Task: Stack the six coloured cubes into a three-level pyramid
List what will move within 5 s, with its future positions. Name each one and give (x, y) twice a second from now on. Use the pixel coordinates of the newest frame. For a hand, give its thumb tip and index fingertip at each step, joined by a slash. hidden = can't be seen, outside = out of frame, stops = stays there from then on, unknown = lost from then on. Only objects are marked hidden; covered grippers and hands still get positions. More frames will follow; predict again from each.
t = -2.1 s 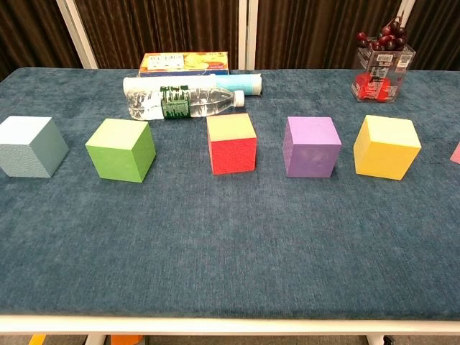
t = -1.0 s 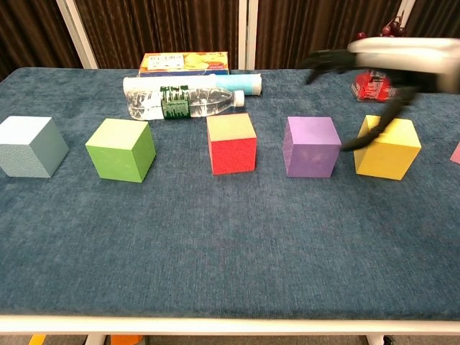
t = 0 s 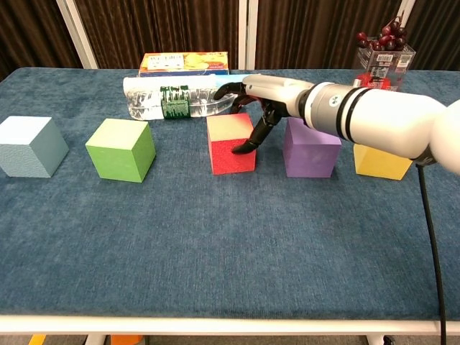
purple cube: (311, 147) (311, 147) (311, 147) (311, 147) (311, 147) (308, 144) (298, 142) (290, 145) (287, 147) stops
right robot hand: (233, 151)/(214, 98) (234, 143)/(224, 102) (239, 155)/(230, 107) (290, 136)/(272, 70) (322, 154)/(296, 91) (307, 155)/(284, 95) (291, 148)/(271, 90) (282, 151)/(262, 93) (279, 155)/(258, 96) (277, 157)/(257, 99) (279, 158)/(259, 100)

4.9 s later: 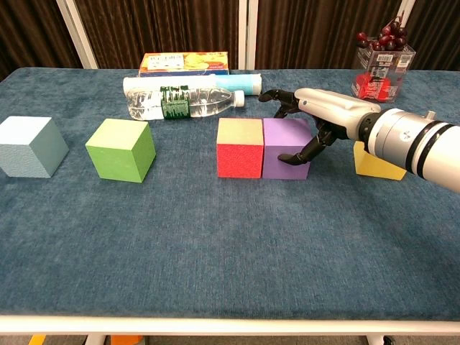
green cube: (121, 150) (121, 150) (121, 150) (121, 150) (121, 150) (121, 150) (135, 139) (164, 136) (184, 138) (192, 139) (194, 140)
left robot hand: outside outside outside (0, 111)/(36, 62) (63, 146)/(112, 95) (96, 161)/(141, 113) (117, 153)/(147, 107) (148, 150)/(171, 105) (171, 153)/(192, 107) (180, 153)/(200, 109) (182, 155)/(202, 111)
right robot hand: (279, 157)/(259, 99) (277, 160)/(257, 105) (303, 138)/(285, 81) (397, 46)/(402, 0) (433, 44)/(438, 0) (438, 49)/(446, 0) (441, 47)/(449, 0) (447, 48)/(455, 0) outside outside outside

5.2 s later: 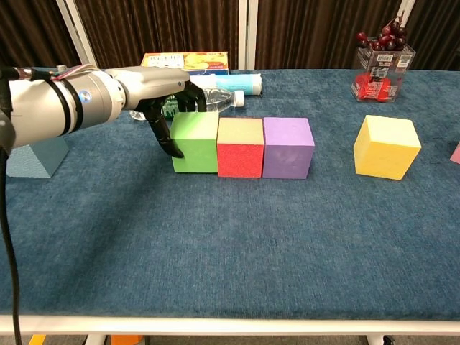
light blue cube: (29, 147) (29, 147) (29, 147) (29, 147) (29, 147) (29, 147) (29, 147) (29, 147) (29, 147) (29, 147) (42, 138)
left robot hand: (183, 156)/(203, 112) (185, 159)/(206, 114) (187, 161)/(209, 115) (188, 162)/(214, 115) (164, 145)/(195, 94) (103, 103)/(135, 41) outside outside (0, 149)/(33, 97) (2, 154)/(34, 105) (19, 149)/(44, 103)
right robot hand: outside outside outside outside outside outside (456, 139)/(440, 60) (414, 149)/(396, 74) (432, 112)/(418, 29) (442, 93)/(430, 7) (449, 83)/(438, 3)

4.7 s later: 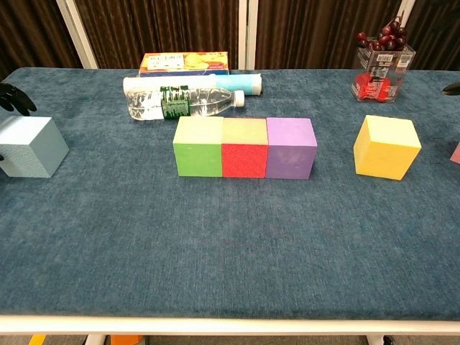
light blue cube: (29, 147) (50, 132) (127, 99) (199, 99) (219, 103) stops
left robot hand: (3, 158)/(35, 110) (29, 143)/(50, 99) (106, 110)/(125, 63) (180, 108)/(200, 62) (205, 111)/(222, 67) (206, 112)/(227, 68) (206, 111)/(241, 59) (203, 115)/(243, 66) (204, 118)/(238, 74) (209, 114)/(237, 69) (210, 116)/(237, 71)
right robot hand: (443, 91)/(431, 6) (453, 79)/(443, 1) outside outside outside outside outside outside outside outside outside

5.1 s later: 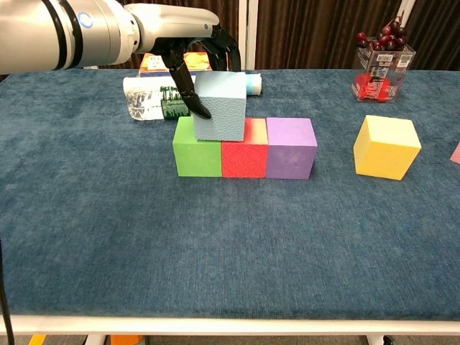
left robot hand: (210, 116)/(236, 72) (213, 119)/(239, 75) (212, 121)/(238, 76) (210, 124)/(241, 76) (210, 124)/(247, 71) (221, 121)/(254, 66) (214, 110)/(248, 49) (100, 49)/(119, 0) (59, 55)/(81, 0) (48, 58)/(71, 1) (43, 56)/(66, 1)
right robot hand: outside outside outside outside outside outside outside (451, 136)/(438, 68) (405, 151)/(389, 86) (389, 157)/(369, 92) (385, 156)/(363, 89)

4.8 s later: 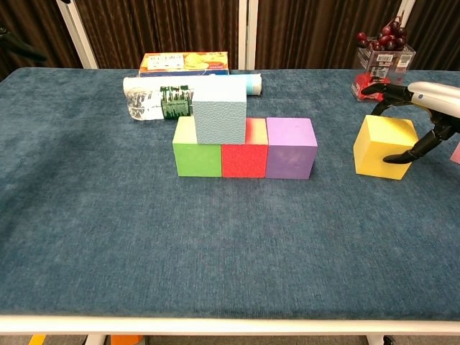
yellow cube: (386, 147) (388, 142) (357, 105) (313, 98) (285, 105) (278, 108) (276, 109) stops
left robot hand: (46, 58)/(69, 2) (40, 52)/(61, 0) (34, 44)/(53, 0) (30, 42)/(48, 0) (27, 43)/(45, 0) (27, 44)/(45, 0) (26, 44)/(44, 0) stops
right robot hand: (384, 160)/(362, 92) (386, 152)/(363, 86) (357, 114)/(325, 40) (311, 107)/(277, 33) (281, 115)/(248, 43) (275, 118)/(241, 46) (272, 119)/(239, 48) (268, 119)/(236, 49) (269, 119)/(236, 49) (270, 119)/(239, 49) (273, 118)/(242, 48)

